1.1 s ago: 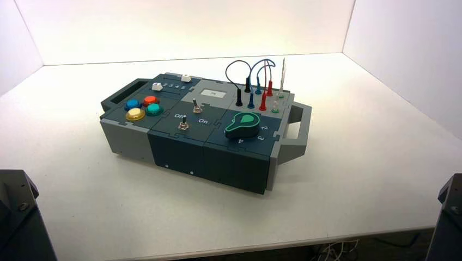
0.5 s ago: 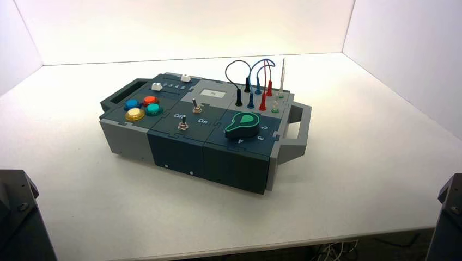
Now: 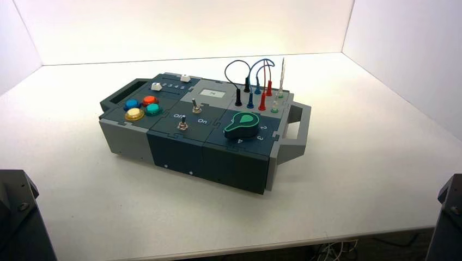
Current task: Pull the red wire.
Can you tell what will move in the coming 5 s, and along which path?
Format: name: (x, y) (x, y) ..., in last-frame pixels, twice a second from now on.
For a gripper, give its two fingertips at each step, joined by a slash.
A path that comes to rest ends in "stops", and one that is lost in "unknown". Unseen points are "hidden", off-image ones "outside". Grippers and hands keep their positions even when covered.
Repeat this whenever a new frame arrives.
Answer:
red wire with plugs: (266, 88) (266, 88) (266, 88) (266, 88) (266, 88) (266, 88) (266, 88) (266, 88) (266, 89) (265, 83) (264, 76)
robot's right gripper: outside (291, 30)/(308, 32) (253, 77)/(281, 74) (258, 83)/(290, 78) (252, 87)/(283, 82) (255, 91)/(285, 85) (252, 93)/(282, 87) (251, 99)/(279, 93) (261, 100)/(269, 98) (261, 89)/(269, 87) (259, 78)/(271, 76)

